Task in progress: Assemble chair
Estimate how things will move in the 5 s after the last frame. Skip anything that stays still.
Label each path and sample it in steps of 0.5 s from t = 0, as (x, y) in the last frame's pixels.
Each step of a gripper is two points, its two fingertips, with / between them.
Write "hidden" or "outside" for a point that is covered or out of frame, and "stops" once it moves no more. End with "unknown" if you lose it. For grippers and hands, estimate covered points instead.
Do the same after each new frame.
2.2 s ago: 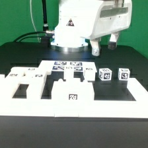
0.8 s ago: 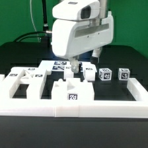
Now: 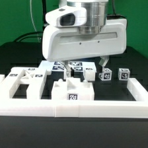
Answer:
white chair seat: (73, 91) (73, 91) (73, 91) (76, 91) (80, 92) (84, 93) (99, 94) (113, 95) (114, 95) stops
gripper: (73, 76)/(97, 72) (73, 81)/(99, 79) (74, 91)/(100, 89) (83, 92)/(94, 91) (88, 91)/(90, 91) (95, 91)/(96, 91) (117, 94)/(119, 94) (129, 95)/(131, 95) (131, 94)/(132, 94) (120, 81)/(137, 79) (87, 69)/(111, 66)

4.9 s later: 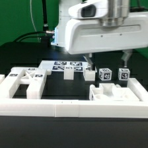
white chair leg: (89, 73) (89, 73) (89, 73) (89, 73) (89, 73) (89, 73) (89, 73) (89, 73) (89, 73) (92, 65) (92, 60)
gripper: (93, 69)/(117, 66) (88, 69)/(112, 66) (83, 67)/(106, 65) (80, 69)/(103, 68) (80, 67)/(102, 66) (78, 70)/(100, 69) (77, 74)/(99, 73) (79, 75)/(99, 74) (85, 75)/(94, 74) (88, 64)/(97, 63) (87, 61)/(97, 60)

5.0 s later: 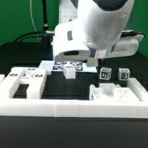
white chair leg: (92, 60) (94, 57) (96, 54) (99, 51) (108, 55) (118, 60) (128, 67) (134, 70) (134, 73) (134, 75) (134, 77)
gripper: (87, 61)/(97, 60) (89, 57)/(100, 56) (89, 59)/(100, 58) (92, 44)/(105, 44) (104, 45)/(117, 44) (117, 51)/(130, 50) (123, 58)/(136, 57) (128, 59)/(140, 58) (130, 65)/(142, 64) (128, 66)/(140, 65) (129, 66)/(141, 65)

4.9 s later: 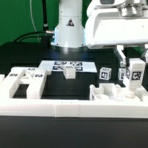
white chair leg: (134, 77) (136, 77) (136, 79) (134, 80) (133, 83) (132, 82) stops
gripper: (129, 66)/(140, 65) (131, 66)/(143, 65) (130, 66)/(142, 65) (128, 68)/(140, 67) (128, 72)/(140, 71) (122, 72)/(145, 71) (117, 59)/(143, 58) (116, 60)/(143, 59) (117, 63)/(143, 60) (118, 66)/(144, 62) (119, 70)/(145, 67)

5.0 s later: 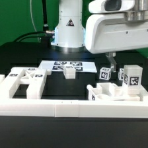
white chair seat: (113, 95) (113, 95) (114, 95) (118, 94) (119, 93) stops
white chair leg: (132, 82) (132, 82) (132, 82) (134, 82) (135, 82) (137, 83) (137, 83) (137, 82) (137, 82) stops
gripper: (119, 70)/(145, 67) (124, 72)/(139, 70) (126, 72)/(138, 71) (128, 71)/(142, 71) (130, 70)/(141, 72) (123, 70)/outside (123, 72)/outside (127, 73)/outside (134, 73)/(146, 71) (132, 73)/(145, 72) (130, 72)/(143, 73)

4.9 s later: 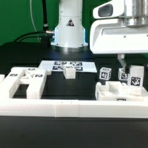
gripper: (130, 72)/(144, 73) (128, 72)/(140, 73) (129, 72)/(140, 74) (125, 70)/outside (124, 70)/outside (125, 74)/outside (129, 74)/(146, 72) (131, 73)/(144, 72) (130, 73)/(143, 74) (132, 72)/(143, 74) (126, 70)/outside

